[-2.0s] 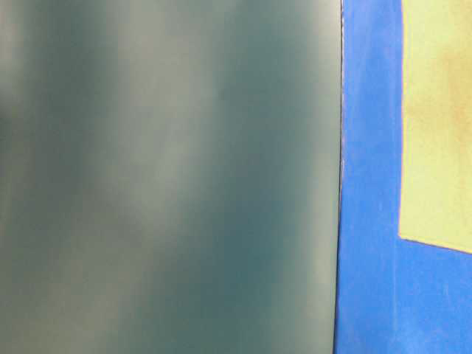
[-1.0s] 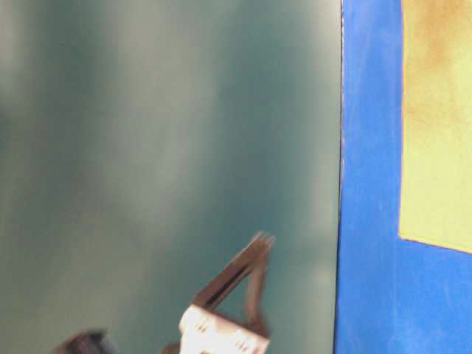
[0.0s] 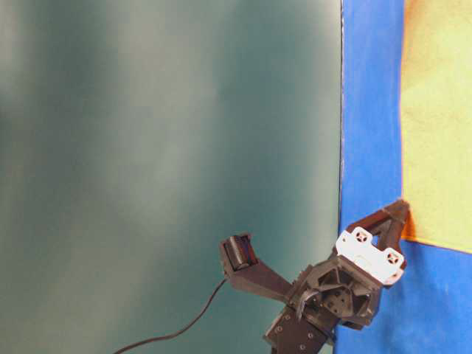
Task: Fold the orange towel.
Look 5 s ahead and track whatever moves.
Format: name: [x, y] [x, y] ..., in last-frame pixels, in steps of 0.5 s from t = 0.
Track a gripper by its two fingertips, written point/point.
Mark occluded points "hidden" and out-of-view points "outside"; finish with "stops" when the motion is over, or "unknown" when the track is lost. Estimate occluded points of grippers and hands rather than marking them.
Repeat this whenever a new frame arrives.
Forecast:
orange towel: [440, 118] [440, 118] [433, 119] [429, 120] [456, 139] hidden hidden hidden hidden hidden hidden
robot's left gripper: [393, 212]/[403, 201] [402, 207]/[404, 206] [369, 205]/[371, 203] [377, 209]/[378, 208] [449, 219]/[452, 219] outside outside outside [432, 224]/outside [419, 222]/[462, 225] [470, 231]/outside

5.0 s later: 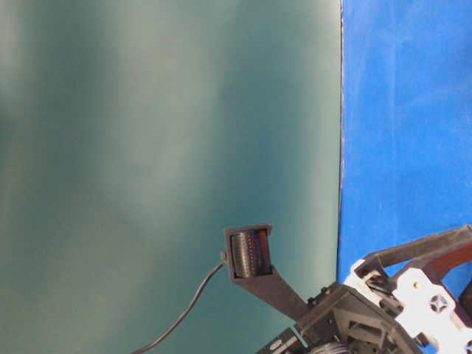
orange towel: hidden hidden [463, 133] [425, 134] [392, 125] [383, 83] [380, 75] [396, 50] [428, 32] [419, 109] [420, 121]
robot's left gripper: [470, 231]/outside outside [466, 248]/[471, 248] [331, 231]/[333, 232] [304, 205]/[305, 206] [320, 108]/[323, 108] [314, 20]/[319, 18] outside outside outside outside
robot's right gripper: outside outside outside outside outside [279, 36]/[273, 31] [265, 130]/[260, 123] [261, 91]/[255, 84] [282, 78]/[275, 71] [318, 164]/[310, 156] [320, 166]/[311, 157]

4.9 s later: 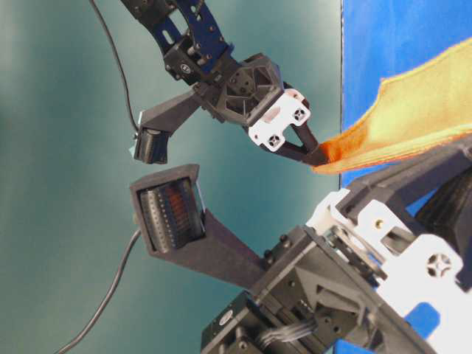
orange towel: [419, 118] [422, 134] [422, 144] [422, 144] [422, 144] [422, 144] [422, 144] [423, 143] [427, 142] [426, 142] [417, 143]
robot's left gripper: outside outside [391, 273]/[431, 311] [243, 310]/[247, 341] outside [210, 320]/[208, 338] [280, 230]/[291, 214] [358, 211]/[377, 188] [372, 204]/[377, 197] [377, 202]/[379, 200] [349, 199]/[351, 197]
robot's right gripper: [317, 166]/[310, 158] [328, 170]/[307, 149] [299, 110]/[281, 94] [247, 5]/[241, 11] outside outside [312, 82]/[302, 66] [389, 104]/[373, 84] [390, 98]/[384, 90] [392, 99]/[387, 92] [361, 98]/[357, 91]

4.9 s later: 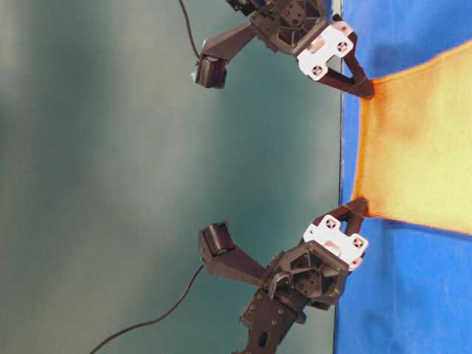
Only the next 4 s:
orange towel: [419, 142] [411, 147] [411, 147] [419, 145] [428, 144] [438, 144] [443, 144] stops
robot's left gripper: [354, 199]/[356, 196] [341, 199]/[343, 197] [312, 199]/[314, 197] [379, 219]/[383, 219] [461, 235]/[467, 236] [464, 230]/outside [409, 247]/[444, 261] outside outside
robot's right gripper: [366, 98]/[362, 90] [352, 99]/[348, 91] [325, 97]/[321, 89] [367, 73]/[361, 70] outside/[463, 52] outside outside/[442, 50] outside outside

